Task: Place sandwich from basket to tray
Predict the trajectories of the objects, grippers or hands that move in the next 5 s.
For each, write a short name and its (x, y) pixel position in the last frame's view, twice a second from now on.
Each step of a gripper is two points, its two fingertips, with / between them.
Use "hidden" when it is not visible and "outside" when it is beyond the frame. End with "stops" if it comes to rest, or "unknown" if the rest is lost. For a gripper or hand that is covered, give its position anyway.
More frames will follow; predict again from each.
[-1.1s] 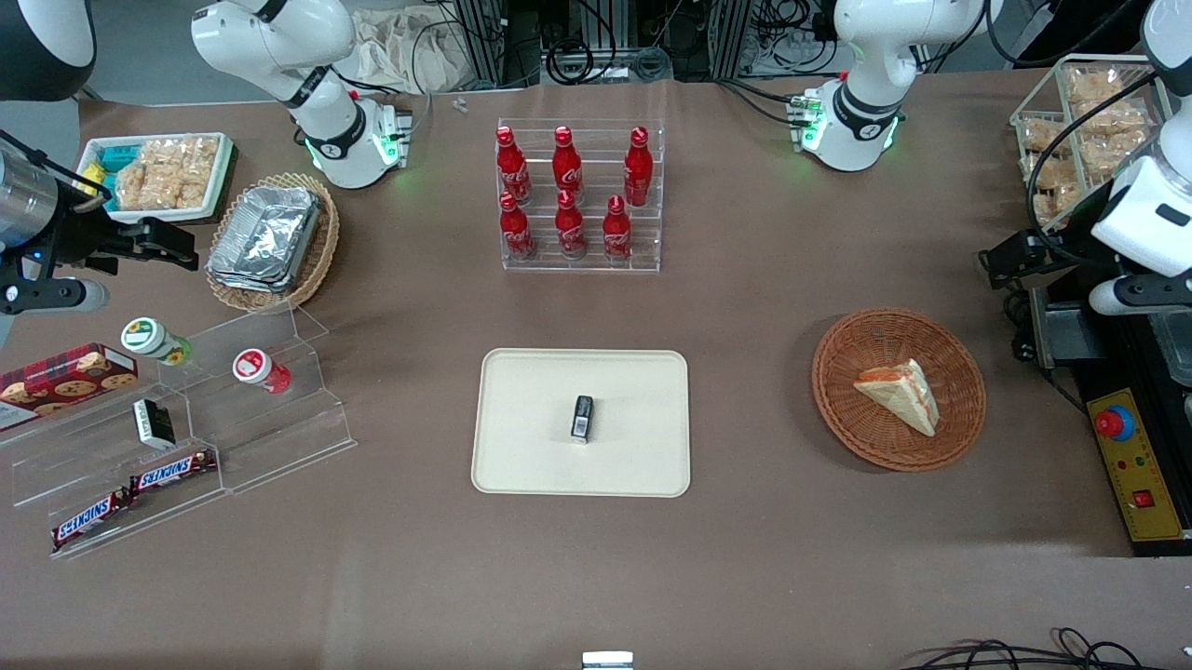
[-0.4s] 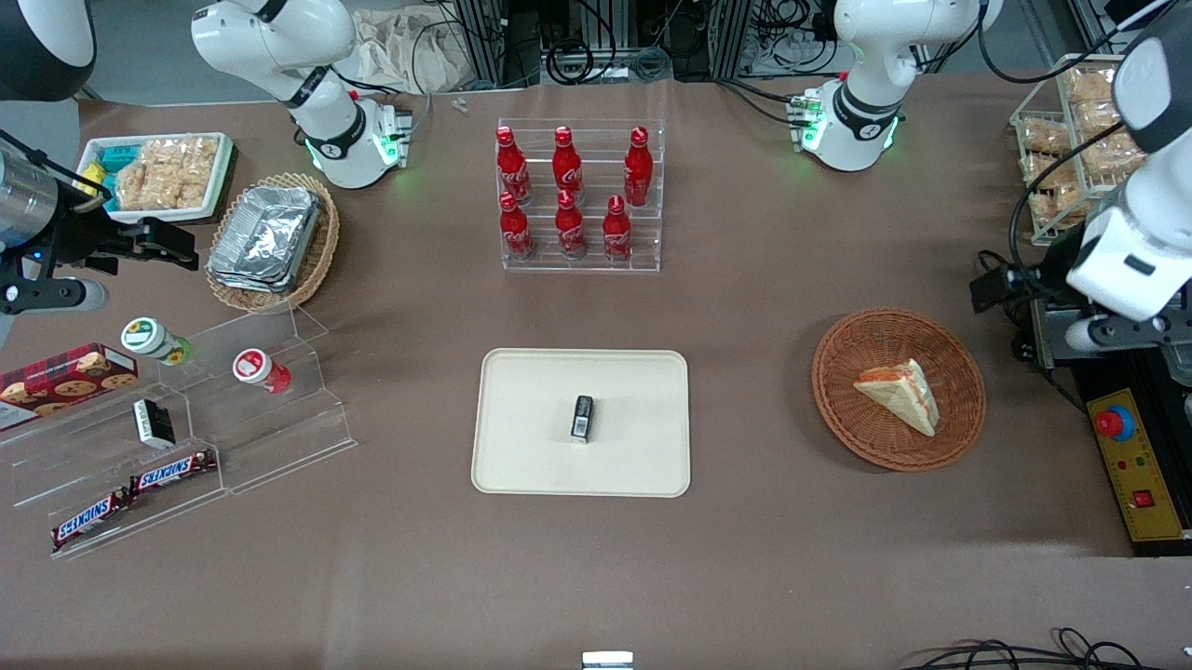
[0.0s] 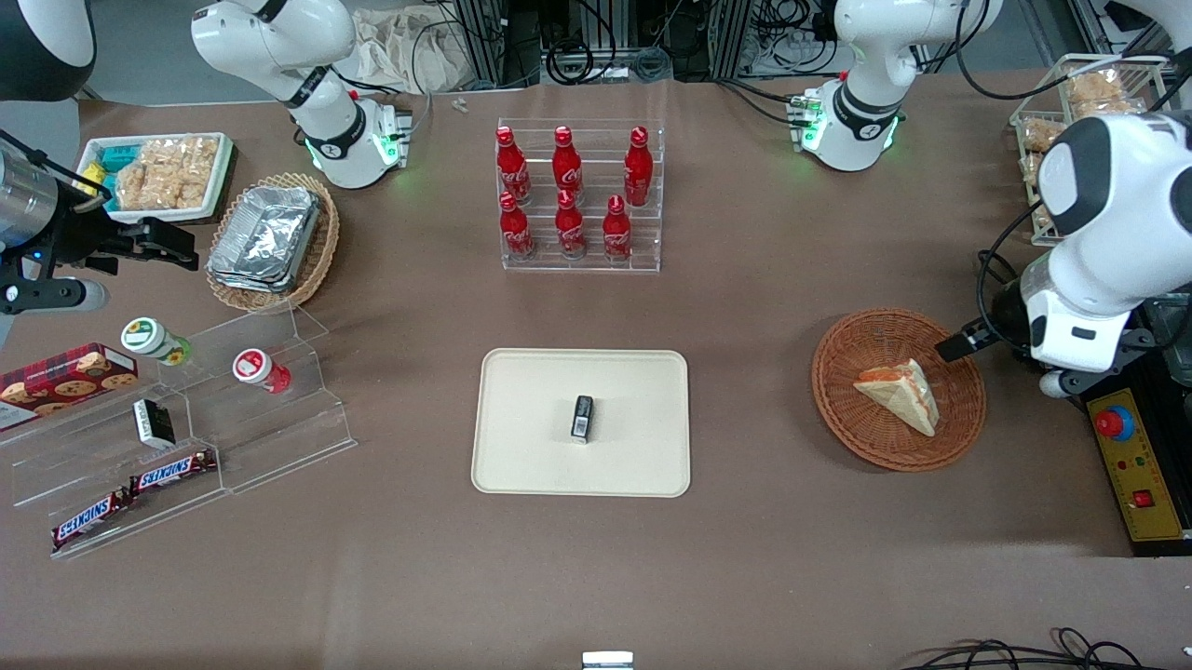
triangular sandwich: (901, 395) (901, 395) (901, 395) (901, 395) (900, 396) (899, 395) (893, 382) (886, 368) (861, 359) (741, 367) hidden
gripper: (948, 361)/(997, 331) (918, 394)/(953, 355) (906, 406)/(938, 367) (900, 406)/(930, 368) (892, 416)/(920, 379) (895, 411)/(912, 391) (909, 411)/(920, 398) (935, 380)/(945, 373) (856, 353)/(870, 350) (724, 374)/(737, 373) (664, 406)/(675, 406)

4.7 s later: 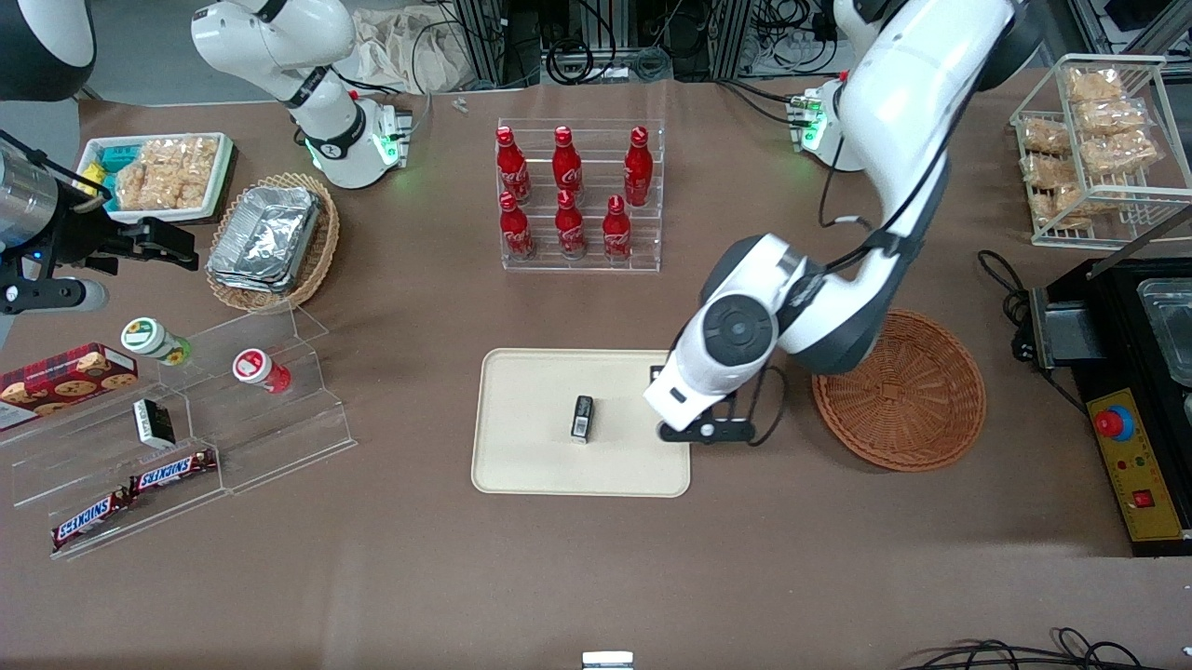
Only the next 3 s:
gripper: (679, 392)/(691, 392) (659, 410)/(671, 411) (654, 416)/(665, 417) (650, 428)/(684, 430) (705, 436)/(764, 433) (799, 402)/(863, 393) (903, 326)/(971, 315)

